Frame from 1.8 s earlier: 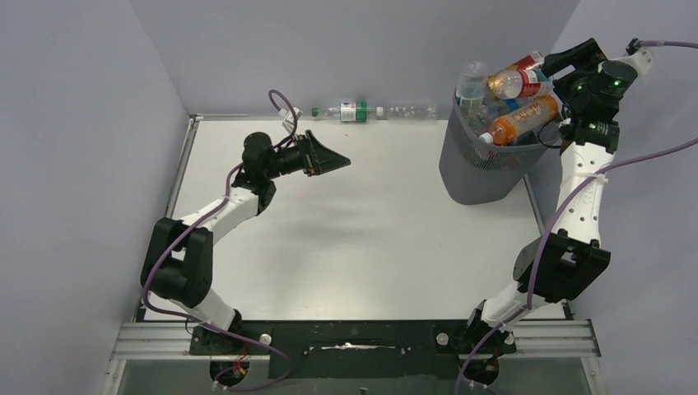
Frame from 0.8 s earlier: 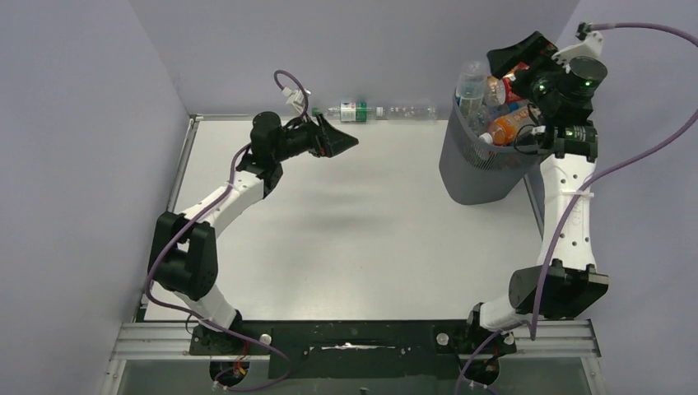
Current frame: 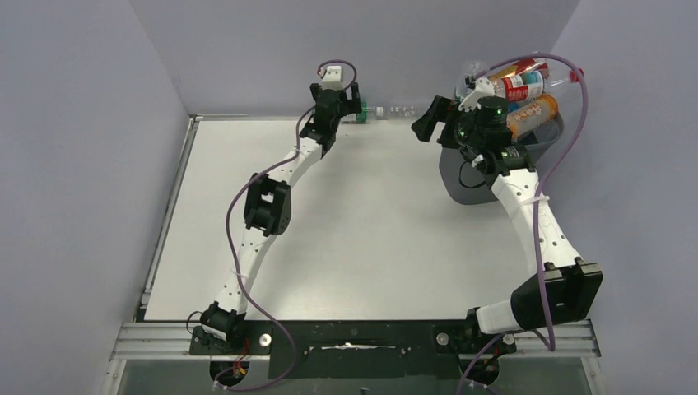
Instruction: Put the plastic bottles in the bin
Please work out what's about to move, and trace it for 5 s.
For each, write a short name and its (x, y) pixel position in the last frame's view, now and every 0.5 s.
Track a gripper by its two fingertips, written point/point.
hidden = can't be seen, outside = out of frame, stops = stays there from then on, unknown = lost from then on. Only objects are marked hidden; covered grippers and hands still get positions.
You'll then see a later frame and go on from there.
grey mesh bin: (496, 151) (496, 151) (497, 150) (498, 149) (500, 148) (500, 148) (507, 146) stops
red-capped bottle: (532, 84) (533, 84) (534, 84) (535, 84) (536, 84) (536, 84) (542, 82) (546, 81) stops
gold and red bottle: (517, 70) (518, 70) (518, 70) (520, 69) (520, 69) (520, 69) (524, 68) (528, 67) stops
clear bottle with blue-white label: (471, 92) (471, 92) (472, 91) (473, 90) (473, 89) (473, 89) (478, 86) (483, 85) stops
robot's left gripper: (331, 94)/(356, 94) (326, 100)/(350, 99) (327, 107)/(349, 107) (320, 157)/(342, 159) (304, 176)/(326, 176) (305, 179)/(327, 178) (308, 180)/(328, 179) (308, 180)/(329, 179) (310, 180)/(330, 179) (317, 186)/(337, 187) (312, 184)/(332, 184)
robot's right gripper: (414, 126)/(442, 130) (409, 138)/(435, 142) (405, 138)/(430, 143) (392, 130)/(417, 134) (383, 102)/(408, 106) (387, 99)/(411, 102) (414, 93)/(438, 98) (412, 97)/(435, 101) (405, 107)/(428, 111) (389, 131)/(415, 132) (405, 102)/(430, 105)

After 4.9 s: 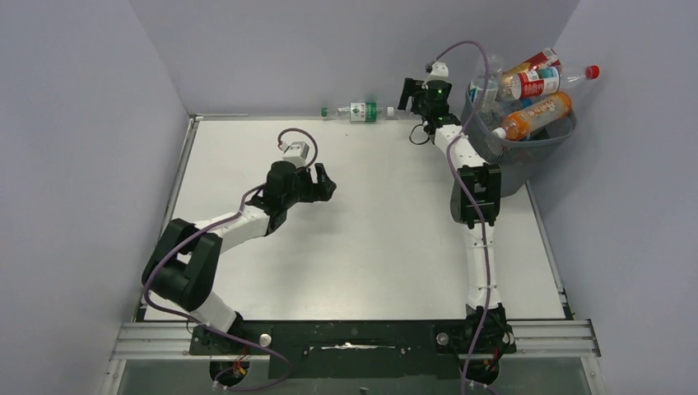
green-label bottle: (357, 111) (357, 111) (357, 111) (357, 111) (357, 111) (357, 111) (358, 111) (358, 111) (358, 111) (349, 111) (338, 111)
clear unlabelled bottle: (418, 111) (418, 111) (418, 111) (418, 111) (418, 111) (418, 111) (419, 111) (419, 111) (419, 111) (410, 111) (399, 111)
robot's left gripper: (313, 184)/(333, 185) (309, 185)/(329, 184) (312, 177)/(332, 177) (318, 120)/(339, 119) (306, 105)/(322, 103) (316, 114)/(327, 113) (348, 120)/(360, 121) (342, 131)/(352, 132) (317, 107)/(330, 108) (320, 114)/(332, 114) (314, 122)/(326, 122)
robot's right gripper: (403, 98)/(429, 100) (410, 106)/(433, 110) (401, 147)/(422, 149) (406, 141)/(417, 143) (403, 147)/(420, 151) (399, 146)/(415, 149) (403, 144)/(419, 149) (411, 130)/(424, 134) (409, 110)/(422, 114) (395, 100)/(404, 104) (381, 105)/(390, 108)

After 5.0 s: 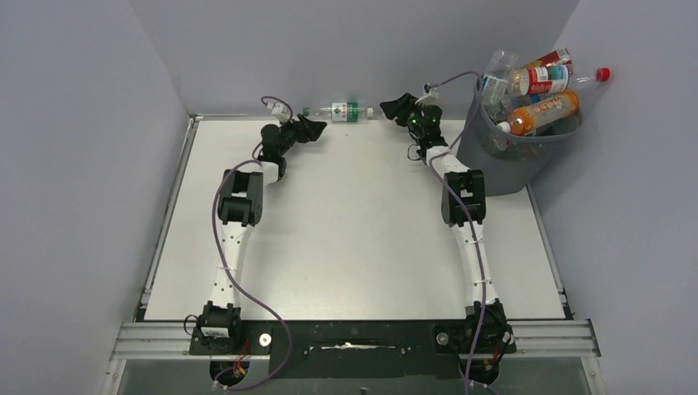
green-label bottle: (337, 111) (335, 111) (334, 111) (334, 111) (334, 111) (333, 111) (324, 111) (306, 111) stops
clear unlabelled bottle: (398, 111) (397, 111) (397, 111) (397, 111) (397, 111) (395, 112) (385, 114) (367, 117) (374, 126) stops
robot's left gripper: (311, 123)/(324, 123) (290, 126)/(302, 124) (292, 122)/(305, 121) (293, 123)/(306, 122) (294, 124)/(307, 123) (295, 125)/(308, 124) (297, 125)/(310, 124) (297, 129)/(310, 127) (301, 131)/(314, 130) (309, 129)/(323, 130) (312, 136)/(326, 137)
robot's right gripper: (380, 105)/(389, 108) (363, 123)/(373, 125) (410, 95)/(428, 98) (420, 107)/(437, 111) (420, 110)/(436, 115) (413, 112)/(427, 116) (396, 127)/(408, 129) (372, 127)/(384, 124) (382, 113)/(398, 109) (383, 125)/(400, 121) (368, 136)/(385, 131)

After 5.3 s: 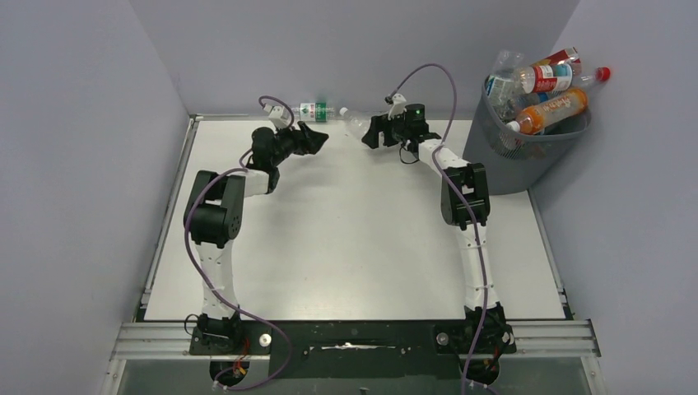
clear unlabelled bottle: (364, 129) (367, 136) (369, 144) (362, 154) (352, 166) (349, 170) (351, 169) (364, 165) (395, 148) (454, 110) (495, 95)
robot's left gripper: (311, 133)/(326, 135) (314, 137)/(329, 139) (322, 146)/(337, 150) (323, 147)/(340, 150) (314, 136)/(334, 137) (310, 142)/(331, 142) (313, 150)/(332, 150) (329, 159)/(348, 161) (351, 172)/(370, 175) (323, 154)/(341, 155) (324, 164)/(342, 164)
robot's right gripper: (362, 140)/(379, 135) (357, 150)/(369, 146) (367, 173)/(380, 170) (368, 173)/(383, 166) (357, 196)/(371, 187) (355, 192)/(368, 181) (358, 183)/(372, 174) (367, 162)/(383, 156) (382, 129)/(400, 123) (448, 80)/(472, 78) (528, 43)/(556, 47)

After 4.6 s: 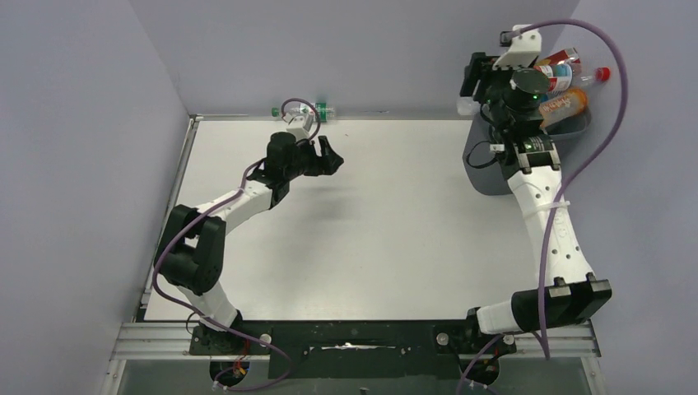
clear unlabelled bottle: (471, 98) (504, 94) (510, 94) (504, 97) (503, 100) (503, 100) (508, 100) (507, 106) stops
red-capped bottle: (561, 77) (561, 77) (560, 78) (556, 83) (552, 88) (552, 88) hidden hidden hidden (551, 88) (551, 88)
robot's left gripper: (323, 159)/(341, 159) (324, 165)/(342, 165) (325, 163)/(342, 164) (325, 164)/(342, 164) (325, 165)/(343, 165) (326, 164)/(344, 164) (327, 161)/(345, 162) (321, 141)/(340, 141) (326, 147)/(345, 147) (319, 130)/(340, 129) (271, 117)/(292, 111)
robot's right gripper: (472, 67)/(497, 66) (533, 42)/(561, 47) (519, 51)/(544, 55) (509, 60)/(532, 63) (498, 67)/(528, 72) (496, 68)/(530, 74) (508, 58)/(547, 65) (510, 56)/(549, 63) (500, 69)/(536, 76) (474, 67)/(510, 67) (355, 87)/(382, 74)

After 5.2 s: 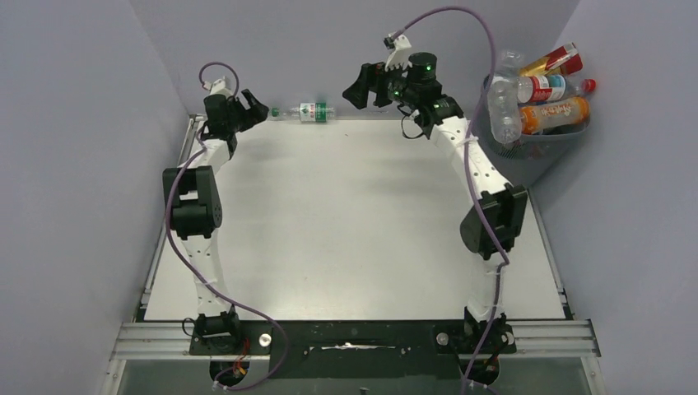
green-label bottle: (306, 111) (306, 111) (312, 111) (320, 111) (332, 111) (344, 111) (345, 111) (345, 111) (346, 111) (352, 111) (356, 111)
robot's left gripper: (249, 117)/(267, 109) (261, 118)/(278, 113) (265, 110)/(281, 106) (287, 114)/(300, 113) (305, 113)/(319, 113) (319, 120)/(332, 121) (320, 126)/(333, 127) (296, 109)/(310, 109) (309, 111)/(322, 112) (314, 111)/(328, 113) (324, 115)/(337, 117)
robot's right gripper: (345, 93)/(368, 87) (377, 104)/(388, 109) (362, 111)/(372, 114) (371, 110)/(381, 114) (381, 112)/(390, 119) (383, 109)/(391, 116) stops

